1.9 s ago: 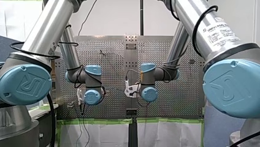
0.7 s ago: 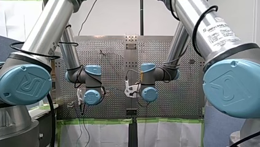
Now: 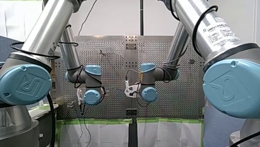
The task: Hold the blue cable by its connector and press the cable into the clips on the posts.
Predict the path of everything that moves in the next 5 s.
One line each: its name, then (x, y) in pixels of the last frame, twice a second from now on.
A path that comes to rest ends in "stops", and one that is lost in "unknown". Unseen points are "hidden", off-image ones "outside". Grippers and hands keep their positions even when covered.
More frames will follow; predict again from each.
blue cable: (94, 108) (94, 108) (94, 108) (94, 108) (94, 109) (94, 112) (93, 112) (92, 108) (90, 104) (89, 100) (86, 96)
robot's left gripper: (102, 90) (102, 90) (102, 90) (102, 90) (102, 90) (98, 97) (98, 97) (97, 92) (96, 80) (92, 72) (90, 63)
robot's right gripper: (139, 87) (139, 87) (139, 87) (139, 87) (138, 87) (138, 93) (142, 95) (136, 82) (133, 79) (129, 72) (127, 66)

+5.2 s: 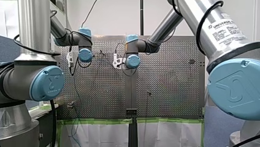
robot's left gripper: (88, 58) (88, 55) (90, 56) (91, 47) (92, 51) (93, 51) (95, 52) stops
robot's right gripper: (126, 65) (124, 58) (122, 53) (123, 53) (124, 52) (123, 54) (122, 54) (121, 56) (122, 55) (126, 55) (126, 55)

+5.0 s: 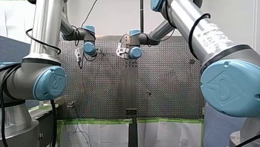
robot's left gripper: (94, 53) (92, 55) (93, 58) (93, 54) (96, 51) (97, 49) (97, 49) (99, 49) (104, 48) (107, 52) (108, 53)

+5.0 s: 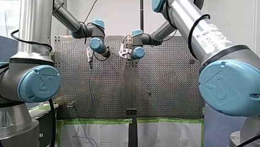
robot's left gripper: (108, 53) (111, 49) (112, 50) (111, 48) (111, 48) (110, 46) (110, 51) (111, 50) (111, 50) (115, 55) (120, 62)
robot's right gripper: (129, 57) (129, 57) (129, 57) (130, 57) (130, 58) (130, 58) (131, 58) (131, 59) (132, 60) (134, 64) (142, 73)

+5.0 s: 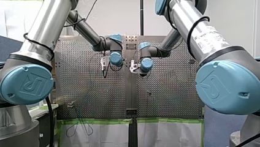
blue cable: (94, 92) (97, 89) (99, 88) (100, 88) (101, 88) (103, 89) (104, 89) (105, 89) (106, 89) stops
robot's left gripper: (120, 62) (125, 68) (129, 77) (134, 83) (136, 91) (136, 92) (137, 99) (139, 97) (141, 95) (144, 95) (147, 95)
robot's right gripper: (142, 73) (149, 79) (154, 82) (157, 89) (161, 94) (162, 101) (165, 98) (167, 96) (166, 96) (170, 95) (172, 93)

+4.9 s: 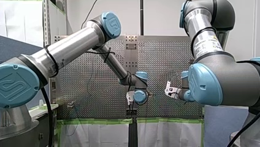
robot's left gripper: (146, 94) (148, 95) (145, 94) (144, 95) (141, 93) (140, 93) (139, 96) (143, 90) (152, 92) stops

